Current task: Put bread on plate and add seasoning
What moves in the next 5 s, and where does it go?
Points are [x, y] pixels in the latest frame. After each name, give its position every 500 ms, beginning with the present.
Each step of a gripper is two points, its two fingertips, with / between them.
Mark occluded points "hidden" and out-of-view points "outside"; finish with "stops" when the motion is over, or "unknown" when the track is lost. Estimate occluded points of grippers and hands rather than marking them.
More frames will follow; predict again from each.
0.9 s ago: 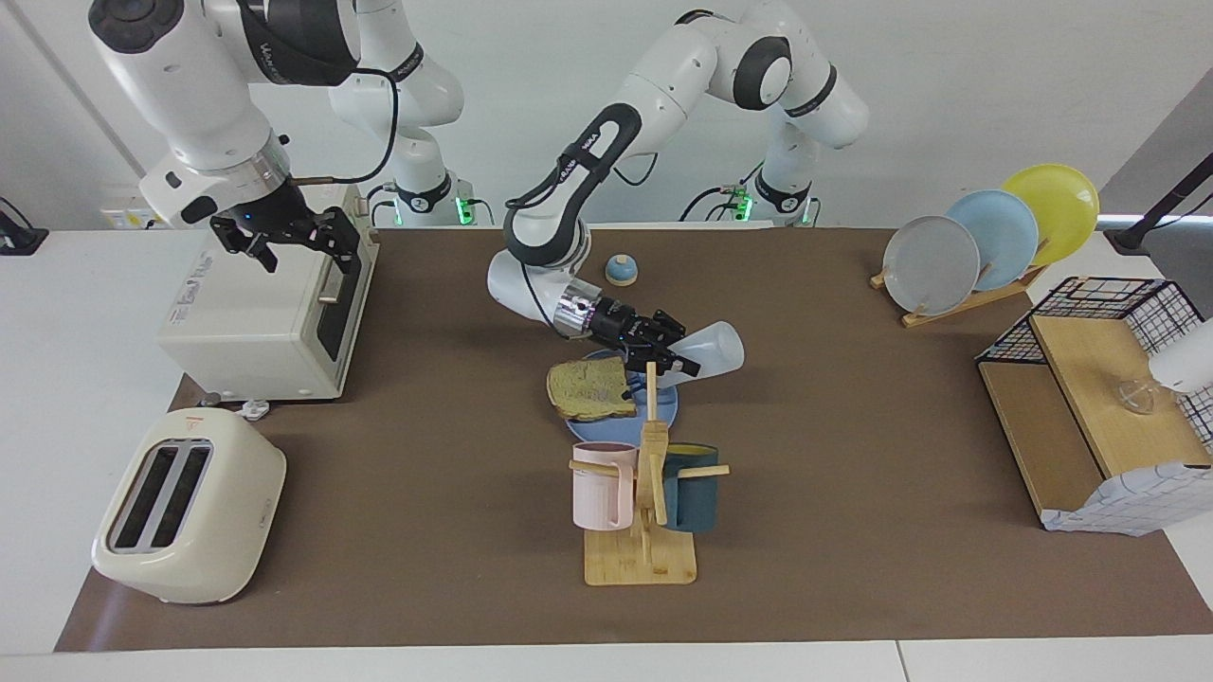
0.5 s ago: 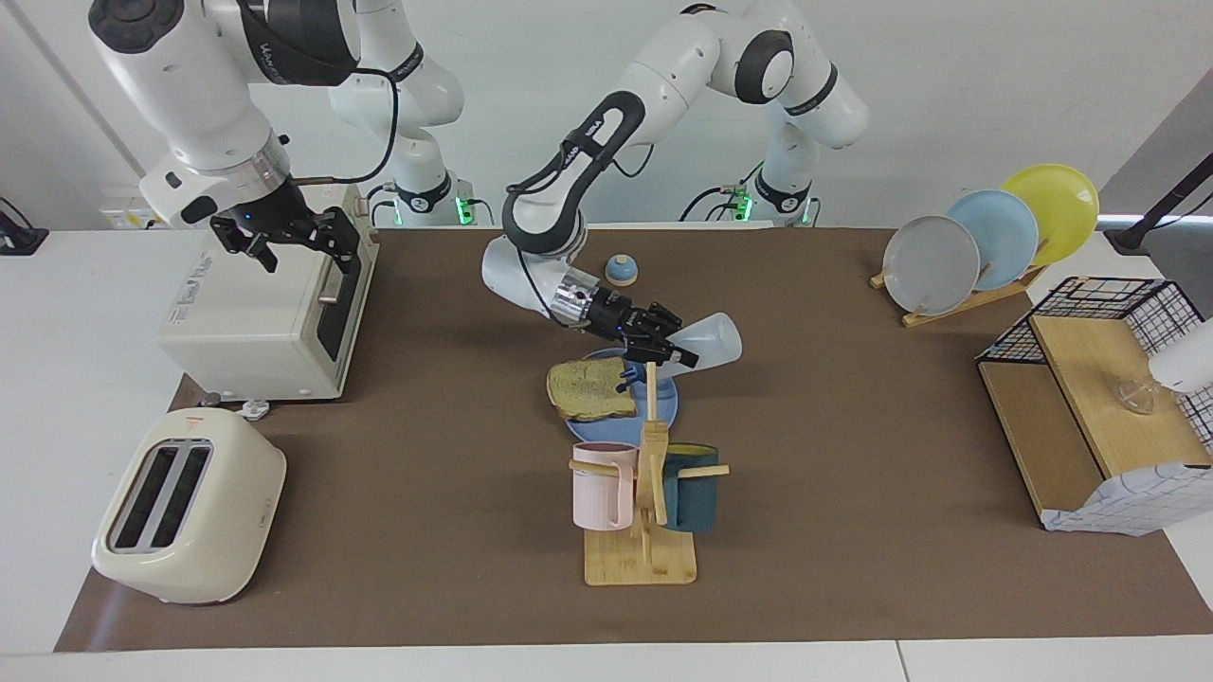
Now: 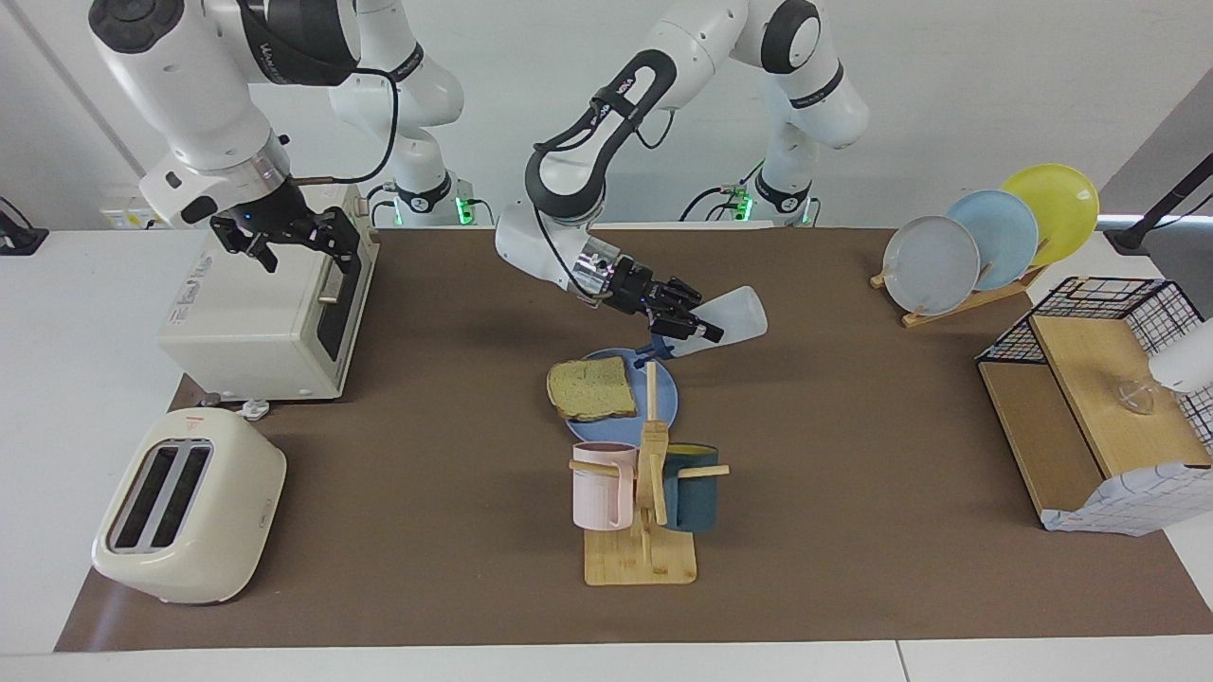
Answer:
seasoning bottle with blue cap: [716, 324] [754, 324] [807, 347] [856, 371] [876, 398] [890, 427] [876, 440] [863, 442] [831, 451] [824, 460] [818, 462]
robot's left gripper: [728, 323]/[726, 336] [762, 326]/[766, 338] [835, 342]/[850, 354] [850, 373]/[873, 384] [871, 405]/[899, 415] [875, 438]/[906, 445] [862, 452]/[891, 455] [842, 454]/[870, 456] [820, 464]/[846, 466] [810, 473]/[835, 476] [807, 474]/[832, 477]

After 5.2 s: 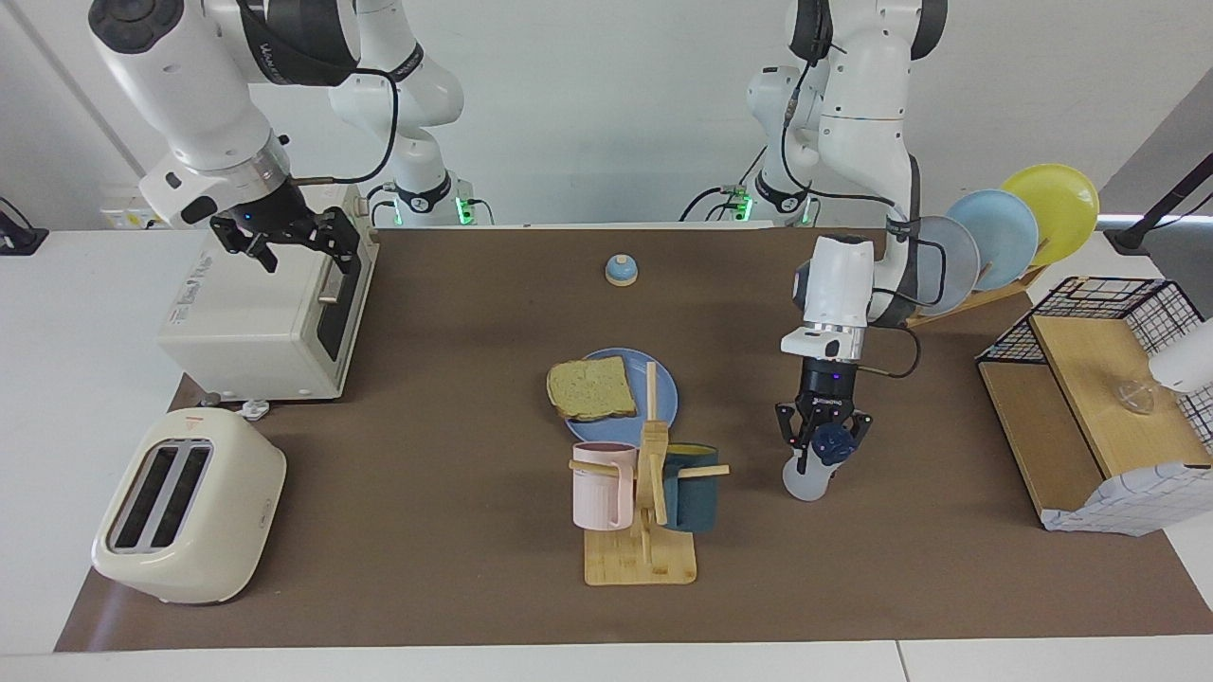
robot's left gripper: [805, 474]/[830, 476] [791, 464]/[841, 469] [787, 445]/[842, 451] [768, 402]/[823, 411] [709, 366]/[762, 380] [723, 350]/[781, 360] [795, 321]/[858, 322] [910, 283]/[975, 285] [945, 262]/[1009, 265] [938, 254]/[1003, 257] [927, 246]/[995, 252]

